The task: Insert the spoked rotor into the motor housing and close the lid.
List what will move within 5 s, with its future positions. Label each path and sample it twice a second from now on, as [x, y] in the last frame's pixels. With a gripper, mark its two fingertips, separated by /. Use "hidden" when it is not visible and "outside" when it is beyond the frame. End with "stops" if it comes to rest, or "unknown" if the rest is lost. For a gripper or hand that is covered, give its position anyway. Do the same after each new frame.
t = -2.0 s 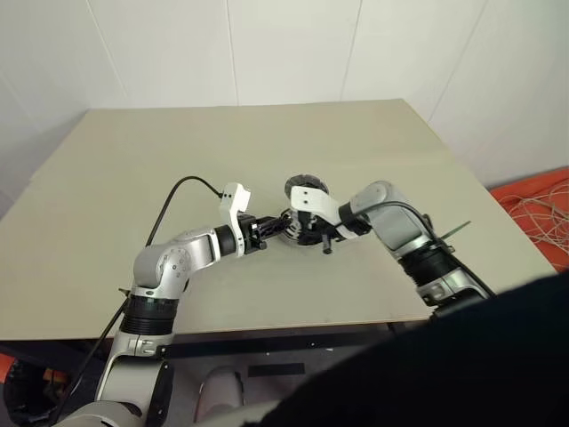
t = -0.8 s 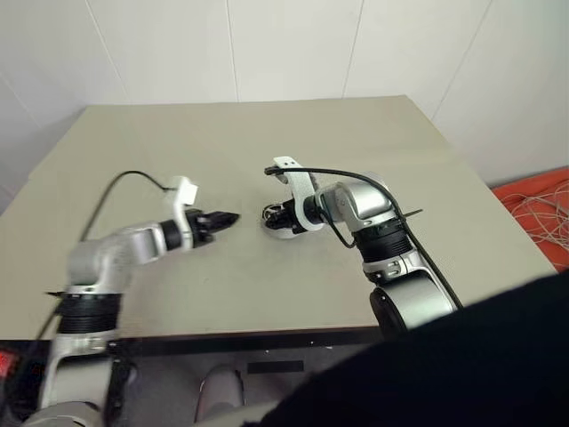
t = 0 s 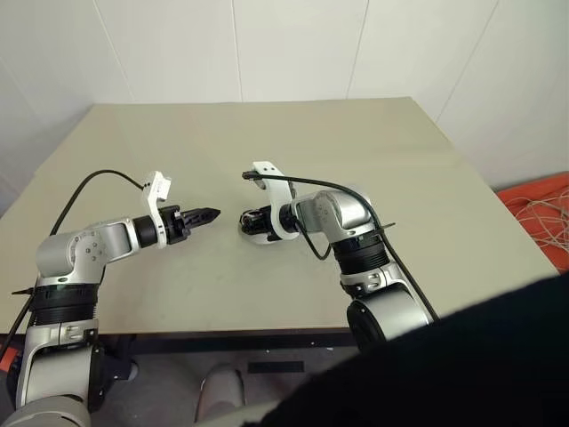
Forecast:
gray round motor housing: [260, 226] [266, 222] [270, 217] [273, 214] [272, 216] [274, 216] [268, 213] [264, 210] [265, 212] [266, 214] [271, 214]
spoked rotor: [259, 222] [266, 218] [270, 213] [273, 212] [272, 213] [274, 213] [268, 209] [264, 206] [265, 208] [266, 210] [271, 211]
gray hinged lid: [278, 190] [287, 189] [286, 190] [291, 189] [291, 190] [294, 189] [288, 186] [285, 182] [285, 185] [286, 188] [292, 191]
left gripper: [220, 211]/[219, 213] [224, 213]/[222, 215] [231, 207]/[229, 210] [244, 208]/[242, 211] [252, 206]/[251, 209] [253, 206]/[252, 208] [255, 211]/[253, 214] [256, 213]/[254, 217] [252, 213]/[250, 217] stops
right gripper: [242, 227]/[243, 222] [248, 220]/[249, 214] [242, 226]/[244, 223] [243, 213]/[244, 211] [292, 214]/[298, 191] [281, 256]/[291, 222] [279, 245]/[285, 216] [275, 234]/[281, 210] [273, 236]/[279, 212] [272, 237]/[278, 213] [275, 232]/[279, 213]

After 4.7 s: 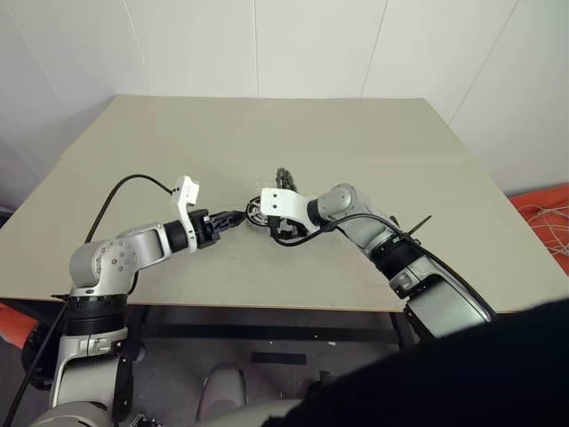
gray round motor housing: [266, 214] [274, 214] [283, 214] [295, 224] [296, 231] stops
spoked rotor: [266, 211] [274, 211] [283, 211] [295, 220] [296, 228] [292, 229] [294, 229] [294, 229] [294, 229] [295, 229] hidden
gray hinged lid: [286, 189] [296, 192] [306, 195] [320, 204] [319, 210] [312, 210] [317, 211] [319, 211] [318, 210] [319, 210] [308, 217]
right gripper: [271, 235]/[276, 212] [277, 230]/[281, 213] [283, 224]/[285, 215] [295, 234]/[297, 225] [289, 242]/[292, 230] [274, 249]/[278, 226] [265, 207]/[273, 185] [323, 172]/[328, 164] [339, 186]/[342, 184] [322, 197]/[325, 195] [310, 207]/[312, 204]

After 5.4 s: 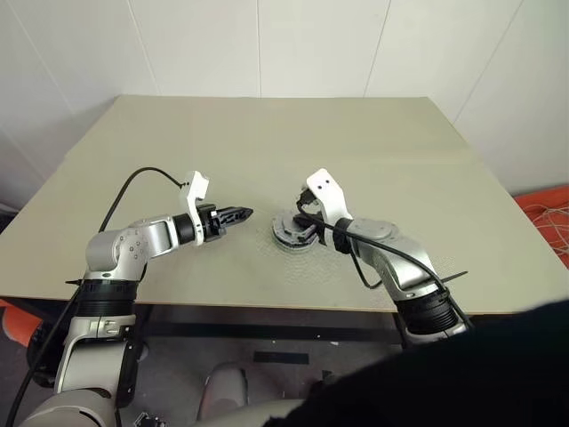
left gripper: [253, 210]/[252, 213] [259, 206]/[258, 209] [264, 204]/[262, 207] [264, 206]/[262, 208] [264, 206]/[262, 209] [263, 206]/[261, 209] [261, 206]/[259, 209] [260, 205]/[258, 208] [258, 203]/[256, 205] [257, 202]/[256, 205] [267, 209]/[265, 212]
right gripper: [293, 219]/[295, 216] [295, 218]/[298, 215] [299, 216]/[302, 213] [302, 215]/[307, 211] [291, 226]/[307, 213] [283, 228]/[306, 211] [278, 233]/[302, 213] [278, 233]/[301, 213] [282, 232]/[302, 214] stops

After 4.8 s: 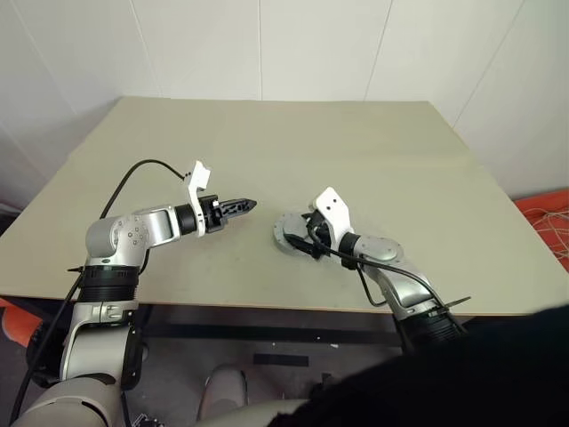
left gripper: [257, 202]/[255, 205] [283, 219]/[280, 222] [285, 222]/[283, 225] [289, 219]/[288, 222] [301, 205]/[299, 209] [299, 207]/[297, 211] [293, 214]/[291, 218] [287, 222]/[285, 225] stops
right gripper: [284, 234]/[301, 215] [284, 235]/[302, 215] [284, 235]/[302, 215] [284, 234]/[301, 215] [284, 235]/[301, 215] [284, 234]/[301, 215] [284, 234]/[301, 215] [284, 234]/[301, 215] [284, 234]/[304, 214] [284, 225]/[308, 205] [314, 195]/[339, 188]

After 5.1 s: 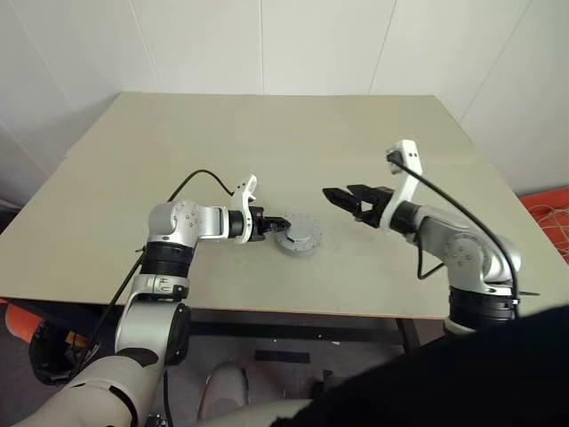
gray round motor housing: [298, 235] [301, 235] [299, 234] [296, 233] [291, 232] [285, 232] [285, 232] [284, 231] [283, 230] stops
gray hinged lid: [298, 230] [301, 230] [299, 229] [296, 228] [291, 227] [285, 228] [285, 227] [284, 227] [283, 226] stops
left gripper: [291, 223]/[289, 227] [296, 230]/[293, 233] [294, 229]/[292, 233] [292, 229]/[290, 232] [291, 228]/[289, 231] [289, 226]/[287, 229] [282, 224]/[280, 227] [278, 222]/[276, 226] [276, 220]/[274, 224] [274, 219]/[272, 222] [273, 217]/[271, 221]
right gripper: [322, 189]/[347, 186] [321, 214]/[329, 226] [310, 218]/[318, 230] [299, 221]/[307, 235] [290, 220]/[299, 236] [286, 219]/[294, 236] stops

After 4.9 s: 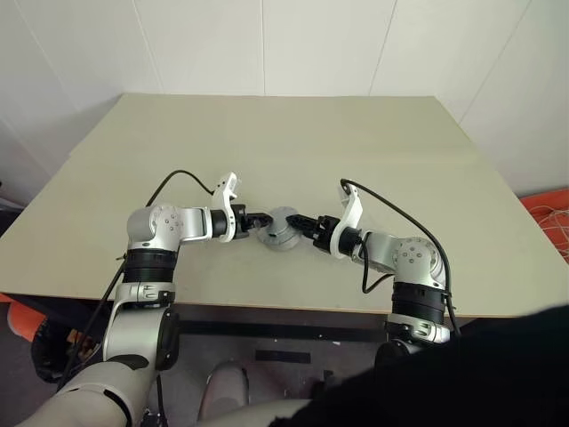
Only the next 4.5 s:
gray round motor housing: [280, 229] [278, 228] [279, 226] [278, 220] [282, 205] [285, 190] [288, 181] [287, 180] [287, 176] [287, 175]
gray hinged lid: [280, 224] [278, 223] [279, 222] [278, 217] [282, 201] [285, 186] [288, 176] [287, 175] [287, 170] [287, 170]
left gripper: [273, 218]/[271, 222] [271, 216]/[269, 219] [270, 214]/[269, 218] [271, 212]/[269, 215] [270, 204]/[268, 207] [270, 195]/[267, 199] [272, 188]/[268, 195] [282, 185]/[271, 206] [282, 170]/[277, 198] [285, 161]/[281, 190]
right gripper: [286, 218]/[293, 232] [287, 217]/[293, 230] [288, 217]/[293, 230] [289, 210]/[294, 224] [295, 197]/[298, 210] [300, 183]/[301, 196] [303, 174]/[303, 187] [302, 173]/[302, 186] [302, 169]/[303, 182] [302, 168]/[303, 182]

